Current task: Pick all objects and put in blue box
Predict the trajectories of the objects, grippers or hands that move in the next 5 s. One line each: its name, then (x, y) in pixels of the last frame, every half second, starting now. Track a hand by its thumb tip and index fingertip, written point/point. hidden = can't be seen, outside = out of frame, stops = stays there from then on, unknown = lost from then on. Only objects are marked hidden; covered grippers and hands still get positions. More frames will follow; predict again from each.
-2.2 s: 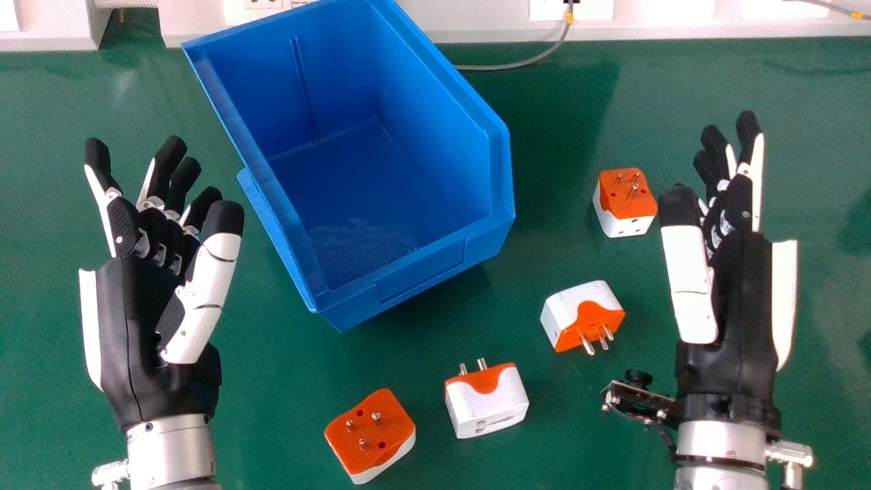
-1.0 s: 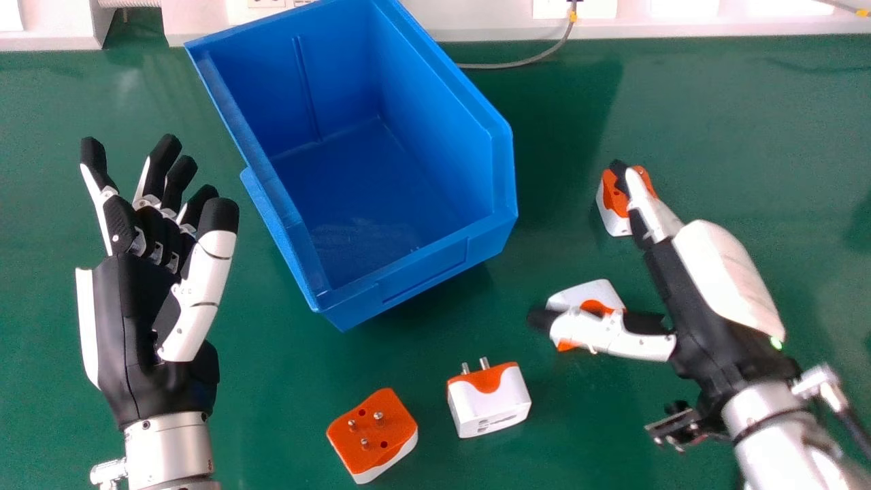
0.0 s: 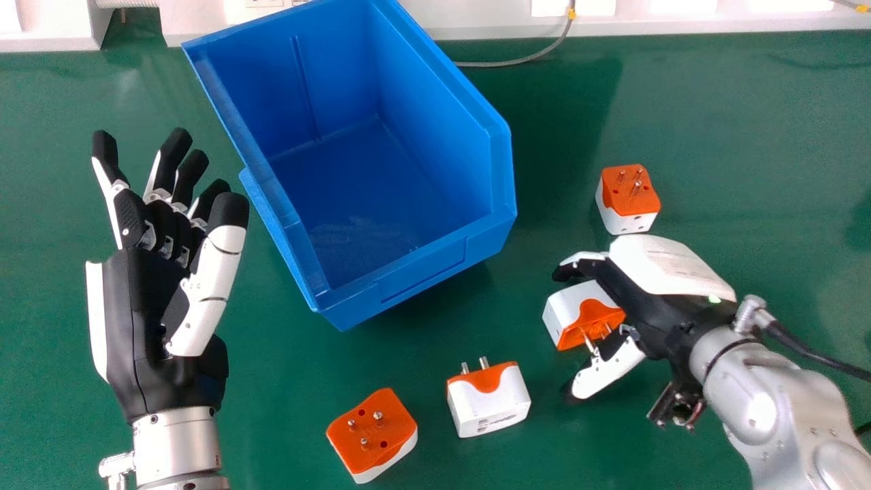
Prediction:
orange and white plug adapter: (584, 316) (584, 316) (585, 317) (561, 294) (522, 238) (455, 196) (396, 193) (378, 216) (335, 208) (298, 171) (296, 175)
left robot hand: (233, 197)/(182, 132) (230, 191)/(179, 126) (227, 185)/(176, 120) (225, 184)/(174, 118) (223, 187)/(172, 121) (223, 188)/(171, 122) (224, 184)/(172, 119) stops
right robot hand: (566, 392)/(557, 275) (566, 378)/(560, 280) (565, 365)/(563, 285) (534, 337)/(540, 259) (481, 286)/(499, 191) (411, 249)/(429, 148) (365, 243)/(371, 156) (375, 256)/(359, 156) (381, 271)/(344, 94) (406, 340)/(378, 93) (445, 445)/(412, 241)

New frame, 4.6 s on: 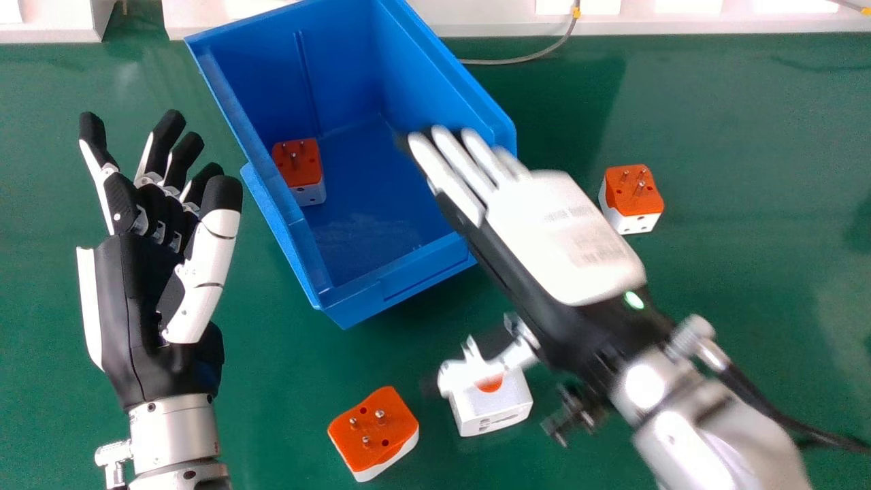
orange and white plug adapter: (490, 397) (487, 399) (487, 401) (489, 402) (492, 405) (491, 401) (470, 353) (468, 296) (437, 190) (469, 277) (519, 417)
left robot hand: (225, 180)/(174, 114) (227, 183)/(178, 115) (229, 187)/(179, 119) (228, 189)/(178, 121) (226, 189)/(177, 120) (225, 188)/(175, 118) (225, 186)/(175, 118) (227, 180)/(178, 112) (222, 169)/(171, 100) stops
right robot hand: (425, 385)/(400, 140) (450, 460)/(415, 267) (458, 488)/(422, 356) (453, 475)/(423, 375) (452, 464)/(432, 377) (448, 451)/(441, 378) (421, 393)/(424, 321) (414, 330)/(428, 259) (380, 190)/(397, 113) (362, 174)/(370, 99) (349, 194)/(347, 125)

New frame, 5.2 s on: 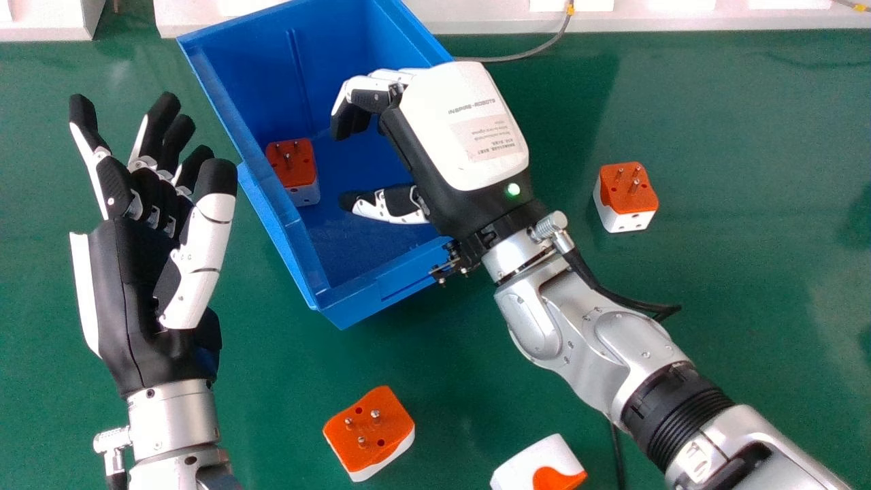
orange and white plug adapter: (293, 173) (297, 171) (291, 176) (291, 182) (278, 188) (264, 194) (253, 199) (259, 199) (293, 177) stops
orange and white plug adapter: (539, 472) (542, 472) (538, 471) (535, 472) (516, 449) (498, 427) (483, 408) (485, 404) (538, 321) (516, 204) (407, 140)
orange and white plug adapter: (626, 197) (630, 197) (623, 199) (618, 203) (599, 203) (581, 204) (568, 206) (572, 206) (625, 199) hidden (630, 201)
orange and white plug adapter: (369, 433) (372, 433) (367, 434) (366, 437) (355, 436) (344, 436) (335, 436) (340, 434) (372, 436) stops
left robot hand: (219, 163)/(169, 97) (220, 173)/(170, 105) (225, 180)/(176, 118) (226, 177)/(178, 110) (226, 178)/(179, 113) (226, 179)/(180, 116) (226, 180)/(181, 118) (226, 180)/(181, 117) (223, 176)/(176, 109) (221, 172)/(174, 106) (224, 160)/(175, 94)
right robot hand: (344, 201)/(338, 135) (346, 182)/(344, 108) (517, 421)/(494, 331) (547, 489)/(506, 367) (515, 486)/(486, 358) (483, 482)/(466, 348) (457, 478)/(457, 370) (450, 465)/(453, 369) (487, 366)/(504, 282) (449, 252)/(477, 154) (352, 197)/(358, 104)

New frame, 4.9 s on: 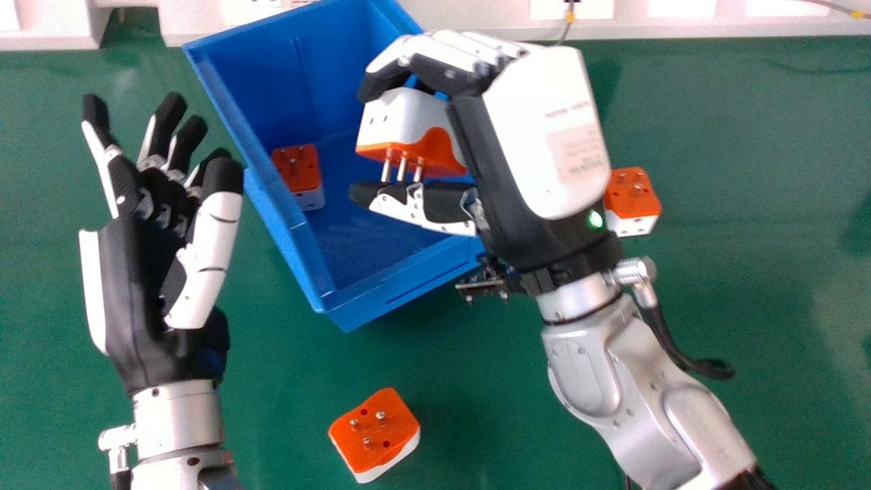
orange and white plug adapter: (412, 135) (385, 161) (389, 188) (375, 149) (367, 134) stops
orange and white plug adapter: (629, 201) (633, 199) (630, 197) hidden (629, 196) (632, 195) (623, 203) (611, 193) (602, 168) (592, 143) (558, 59)
right robot hand: (352, 192)/(362, 95) (352, 218)/(342, 139) (373, 218)/(347, 65) (402, 134)/(435, 19) (505, 98)/(584, 0) (584, 205)/(628, 74) (590, 280)/(586, 169) (579, 265)/(567, 178) (565, 226)/(560, 138) (550, 186)/(553, 99) (498, 103)/(515, 39)

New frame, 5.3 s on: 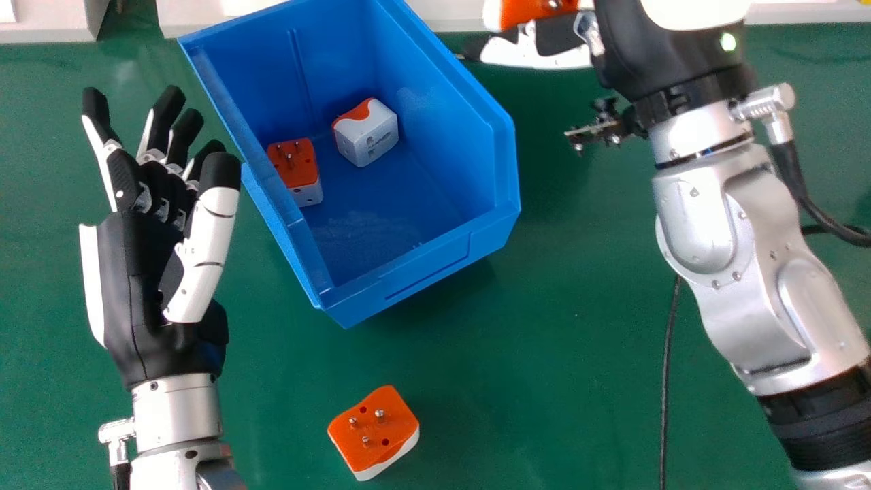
orange and white plug adapter: (533, 0) (394, 38) (343, 72) (371, 134) (384, 200) (372, 225) stops
right robot hand: (461, 46)/(487, 0) (344, 99)/(336, 13) (303, 137)/(275, 33) (321, 126)/(261, 16) (333, 111)/(283, 0) (406, 310)/(363, 137) (436, 447)/(391, 266) (403, 454)/(366, 327) (370, 461)/(342, 389) (367, 479)/(335, 395) (380, 475)/(346, 393)

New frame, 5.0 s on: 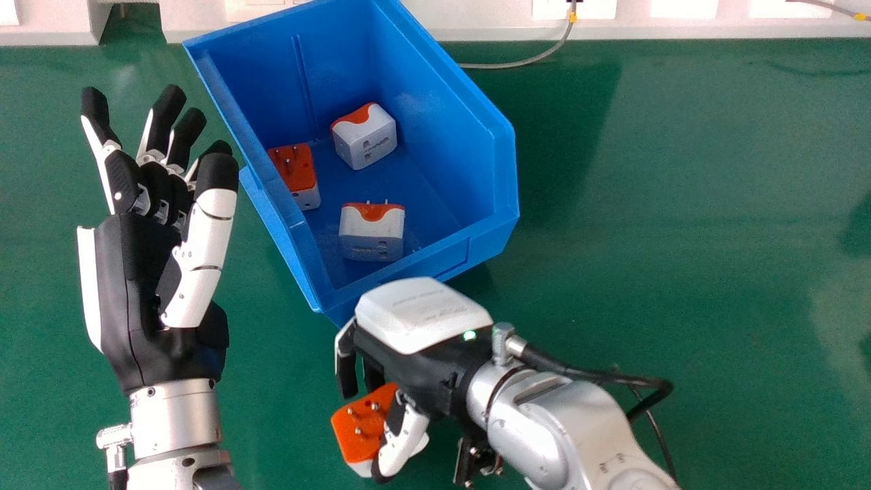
orange and white plug adapter: (378, 429) (412, 286) (403, 71) (351, 94) (369, 122) (387, 150) (395, 169) stops
left robot hand: (220, 158)/(174, 90) (226, 159)/(177, 90) (225, 157)/(173, 88) (223, 152)/(170, 82) (224, 152)/(170, 82) (224, 152)/(170, 83) (227, 159)/(173, 88) (230, 169)/(179, 97) (227, 170)/(179, 99) (222, 173)/(175, 102) (218, 176)/(171, 105)
right robot hand: (380, 475)/(346, 393) (404, 336)/(388, 245) (382, 125)/(382, 20) (340, 140)/(329, 56) (337, 133)/(336, 34) (334, 127)/(343, 13) (385, 144)/(465, 0) (531, 186)/(670, 48) (628, 201)/(711, 120) stops

